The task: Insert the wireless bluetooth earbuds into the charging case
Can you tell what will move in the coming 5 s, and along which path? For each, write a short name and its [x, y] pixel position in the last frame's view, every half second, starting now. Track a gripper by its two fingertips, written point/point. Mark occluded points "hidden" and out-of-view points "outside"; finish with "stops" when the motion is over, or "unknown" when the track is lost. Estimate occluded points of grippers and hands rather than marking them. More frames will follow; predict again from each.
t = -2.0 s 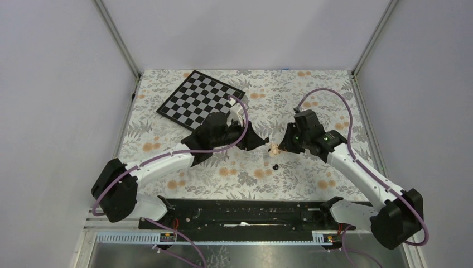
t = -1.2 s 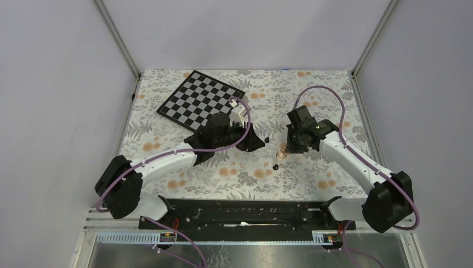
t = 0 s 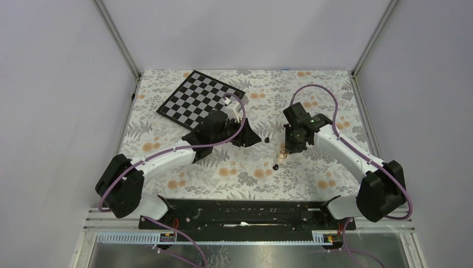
beige charging case: [282, 155] [281, 156] [281, 156] [279, 158] [276, 159] [269, 161] [268, 161] [267, 162] [273, 160] [280, 158] [287, 155]
robot's left gripper: [255, 137]/[261, 139] [254, 138]/[260, 139] [253, 137]/[260, 138] [253, 139]/[260, 140] [259, 140]/[266, 141] [248, 141]/[256, 141] [236, 140]/[245, 139] [235, 140]/[244, 139] [238, 141]/[247, 140] [253, 145]/[262, 146] [257, 150]/[265, 150]
robot's right gripper: [287, 152]/[289, 152] [287, 153]/[289, 153] [285, 153]/[288, 153] [284, 154]/[287, 154] [281, 155]/[283, 155] [273, 157]/[275, 157] [271, 158]/[273, 158] [271, 158]/[273, 158] [279, 158]/[282, 158] [293, 153]/[295, 152] [296, 152]/[298, 152]

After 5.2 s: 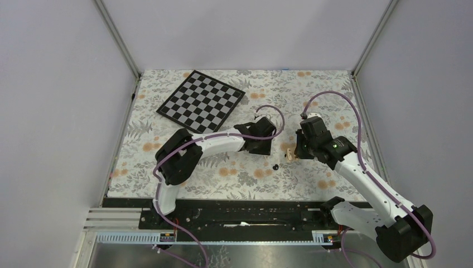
beige charging case: [290, 154] [290, 154] [290, 154] [290, 154] [290, 154] [287, 155] [279, 156] [271, 149] [270, 152] stops
robot's left gripper: [260, 152]/[268, 153] [263, 153]/[271, 154] [261, 152]/[267, 153] [260, 155]/[265, 155] [263, 154]/[265, 154] [258, 146]/[261, 147] [254, 122]/[257, 122] [267, 135]/[270, 136] [272, 140]/[274, 141] [271, 140]/[273, 141] [272, 144]/[274, 146]
robot's right gripper: [296, 152]/[298, 152] [296, 152]/[298, 152] [296, 152]/[298, 152] [296, 152]/[298, 152] [296, 152]/[298, 152] [294, 152]/[297, 152] [283, 154]/[285, 153] [274, 144]/[276, 144] [272, 146]/[273, 146] [274, 148]/[276, 148] [275, 150]/[277, 149]

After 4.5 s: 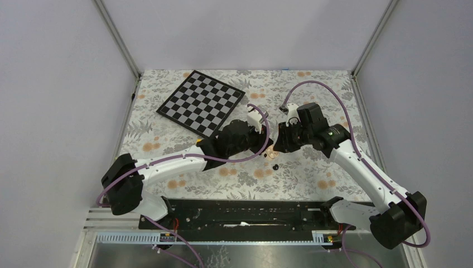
beige charging case: [271, 153] [272, 154] [272, 151] [273, 151] [275, 152] [277, 153] [278, 155] [279, 155] [280, 155] [280, 154] [284, 146]
robot's left gripper: [271, 140]/[273, 141] [272, 144]/[274, 146] [271, 144]/[273, 146] [269, 144]/[271, 147] [269, 144]/[271, 146] [272, 145]/[274, 148] [276, 148]/[278, 150] [275, 146]/[279, 153] [274, 146]/[280, 153] [274, 143]/[280, 152] [264, 133]/[274, 143]
robot's right gripper: [274, 148]/[276, 148] [275, 150]/[277, 149] [275, 145]/[277, 145] [276, 143]/[277, 143] [278, 146]/[280, 146] [279, 147]/[281, 147] [281, 148]/[283, 148] [282, 149]/[284, 149] [280, 151]/[282, 150] [281, 149]/[283, 149] [289, 141]/[291, 141]

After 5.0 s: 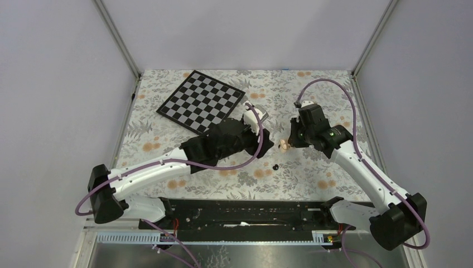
beige charging case: [284, 145] [296, 137] [305, 139] [314, 142] [321, 144] [321, 144] hidden hidden hidden hidden hidden
black charging case: hidden hidden hidden hidden hidden hidden [245, 135] [241, 137] [233, 143] [231, 144] hidden
robot's left gripper: [263, 134]/[273, 143] [251, 134]/[262, 141] [246, 138]/[258, 143] [243, 139]/[256, 145] [242, 140]/[254, 145] [238, 138]/[250, 143] [219, 136]/[232, 136] [238, 125]/[250, 127] [243, 147]/[255, 150] [217, 134]/[232, 133] [187, 131]/[201, 125]
robot's right gripper: [289, 141]/[291, 141] [303, 133]/[305, 134] [323, 131]/[324, 132] [324, 138]/[325, 139] [324, 141]/[331, 146] [316, 132]/[327, 138] [270, 144]/[283, 146] [285, 137]/[300, 142] [287, 142]/[301, 145] [253, 143]/[271, 141] [226, 151]/[241, 143]

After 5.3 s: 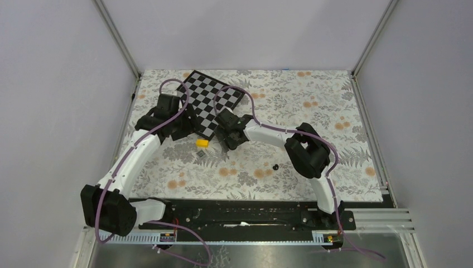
black charging case: hidden hidden [236, 140] hidden hidden [242, 139] [243, 140] [245, 140] stops
robot's left gripper: [188, 134]/[203, 128] [207, 139]/[221, 135] [226, 136]/[239, 135] [236, 144]/[249, 145] [232, 127]/[246, 128] [238, 143]/[251, 146] [241, 135]/[254, 135] [203, 124]/[218, 120] [200, 129]/[215, 124] [203, 132]/[217, 127] [206, 133]/[220, 127]
robot's right gripper: [228, 148]/[243, 140] [252, 143]/[269, 139] [262, 138]/[281, 138] [274, 146]/[293, 148] [274, 147]/[293, 149] [274, 148]/[293, 151] [269, 148]/[288, 151] [246, 139]/[260, 139] [240, 139]/[251, 138] [239, 143]/[250, 141] [241, 143]/[250, 142]

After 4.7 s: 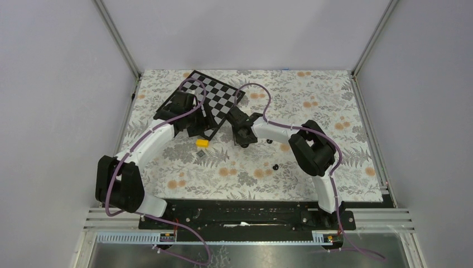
black charging case: [244, 141] [248, 143] hidden hidden hidden [247, 138] [250, 136] stops
robot's left gripper: [205, 132]/[218, 127] [208, 134]/[222, 128] [228, 136]/[237, 130] [244, 143]/[251, 140] [253, 144]/[255, 143] [248, 139]/[250, 137] [250, 132]/[251, 131] [250, 129]/[252, 128] [251, 129]/[252, 127] [250, 130]/[251, 129] [250, 132]/[251, 131]
robot's right gripper: [240, 143]/[250, 142] [245, 144]/[253, 143] [248, 147]/[257, 145] [248, 146]/[256, 144] [248, 148]/[257, 146] [258, 133]/[273, 133] [252, 132]/[264, 135] [255, 129]/[266, 134] [259, 129]/[271, 135] [260, 128]/[268, 131] [256, 130]/[260, 132]

